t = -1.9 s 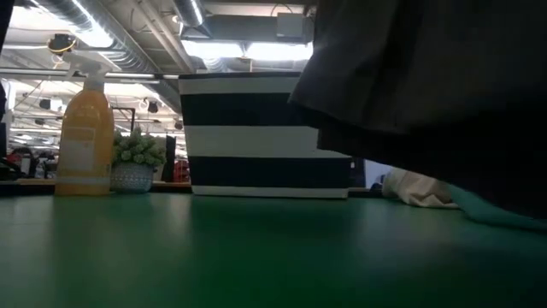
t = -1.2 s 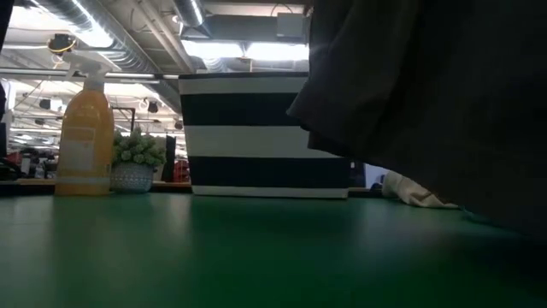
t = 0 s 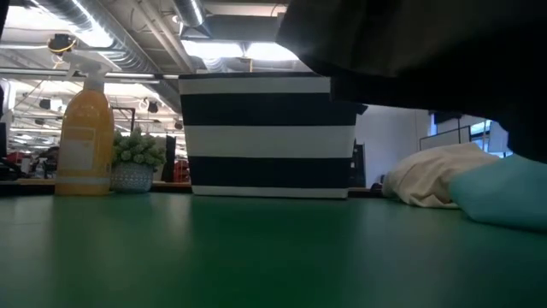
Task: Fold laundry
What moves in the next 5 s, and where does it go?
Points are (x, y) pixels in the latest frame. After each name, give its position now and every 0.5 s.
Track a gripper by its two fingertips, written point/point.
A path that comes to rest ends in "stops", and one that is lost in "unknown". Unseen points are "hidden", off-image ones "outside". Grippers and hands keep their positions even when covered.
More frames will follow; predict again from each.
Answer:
dark gray garment: (436, 51) (466, 60) (500, 10) (479, 24) (450, 32) (393, 21) (350, 21) (316, 21) hidden hidden (419, 60)
teal drawstring garment: (509, 190) (509, 190) (509, 190) (509, 190) (509, 190) (501, 189) (462, 186) (431, 184) (426, 186) stops
robot's right gripper: (517, 17)/(516, 19) (506, 2)/(504, 4) outside outside outside outside outside (444, 170)/(444, 171) (471, 32)/(470, 32) outside outside

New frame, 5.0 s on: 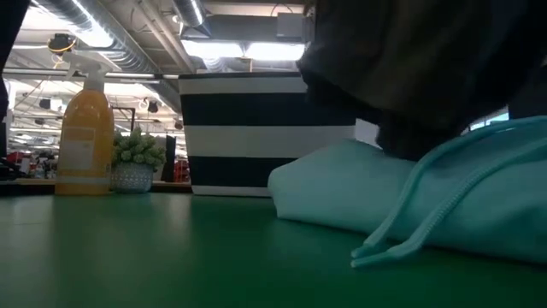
dark gray garment: (419, 60) (423, 56) (423, 56) (440, 64) (446, 74) (439, 80) (423, 84) (398, 123) (388, 136) (385, 139) (374, 144)
teal drawstring garment: (426, 190) (426, 190) (426, 190) (426, 190) (426, 190) (426, 192) (426, 201) (430, 212) (432, 214) (432, 214) (420, 219)
robot's left gripper: outside outside outside outside outside outside (321, 35)/(313, 20) (270, 29)/(258, 11) outside (298, 31)/(283, 4) (270, 140)/(269, 125)
robot's right gripper: outside outside outside outside outside outside outside/(492, 5) outside/(538, 44) outside (538, 41)/(488, 65) (532, 148)/(514, 150)

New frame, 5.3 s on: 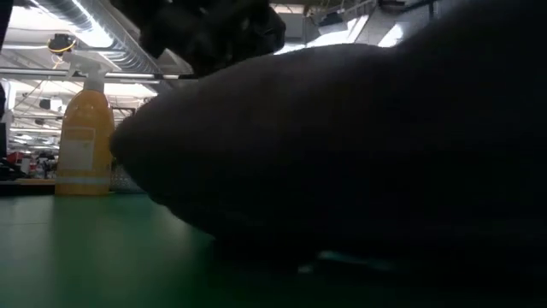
dark gray garment: (359, 150) (363, 146) (366, 143) (385, 124) (470, 133) (470, 133) (484, 178) (487, 185) stops
teal drawstring garment: (402, 227) (400, 228) (398, 229) (436, 240) (496, 224) (496, 224) hidden hidden hidden hidden hidden
robot's left gripper: (302, 120)/(306, 106) (321, 64)/(321, 45) (290, 3)/outside outside outside outside outside outside outside (266, 18)/(268, 10) (274, 42)/(276, 38)
robot's right gripper: outside outside (501, 11)/(495, 15) (400, 177)/(397, 177) outside (388, 30)/(388, 31) outside outside (365, 52)/(364, 52) (311, 84)/(310, 84) (289, 94)/(289, 94)

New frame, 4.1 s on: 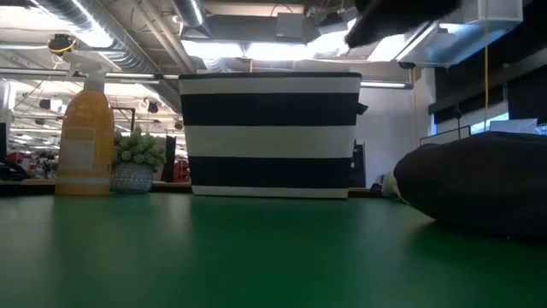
robot's left gripper: outside (268, 26)/(271, 21) (273, 42)/(276, 38) (271, 16)/(276, 10) (269, 17)/(275, 10) (254, 27)/(261, 25) (255, 33)/(263, 30) (251, 43)/(259, 42) (249, 47)/(256, 46) stops
robot's right gripper: (346, 42)/(346, 42) (307, 95)/(307, 95) (288, 89)/(287, 90) (282, 60)/(282, 61) (292, 69)/(296, 71) (291, 80)/(299, 82) (274, 89)/(283, 90) (269, 108)/(275, 113) (285, 97)/(289, 102) (271, 79)/(278, 80) (265, 116)/(272, 118)

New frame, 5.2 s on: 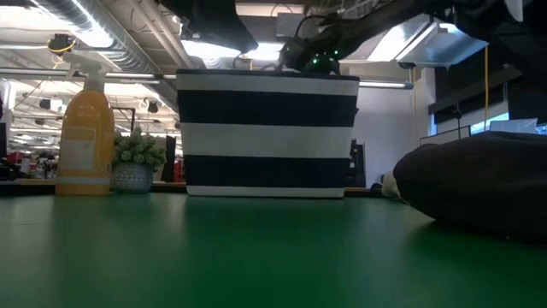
striped fabric basket: (267, 133) (267, 133) (267, 133) (267, 133) (254, 136) stops
robot's right gripper: (266, 129)/(272, 131) (261, 129)/(264, 130) (264, 92)/(264, 92) (275, 66)/(275, 67) (272, 124)/(279, 126) (272, 124)/(281, 127) (257, 83)/(268, 88) (257, 94)/(273, 100) (252, 131)/(267, 137) (259, 134)/(260, 134) (264, 63)/(264, 63)

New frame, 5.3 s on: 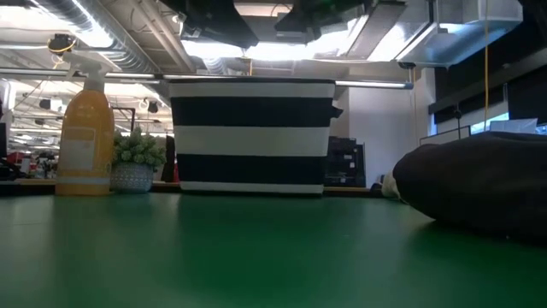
robot's left gripper: (251, 43)/(257, 41) (251, 43)/(257, 41) (251, 43)/(257, 41) (251, 43)/(257, 41) (250, 44)/(257, 41) (250, 45)/(257, 42) (248, 49)/(254, 46) (244, 56)/(250, 53) stops
robot's right gripper: (274, 26)/(274, 26) (260, 71)/(263, 73) (257, 133)/(268, 137) (272, 155)/(282, 158) (276, 159)/(283, 161) (275, 163)/(276, 163) (262, 129)/(262, 129) (258, 62)/(258, 62) (260, 75)/(260, 75) (262, 165)/(271, 167) (263, 170)/(267, 171)

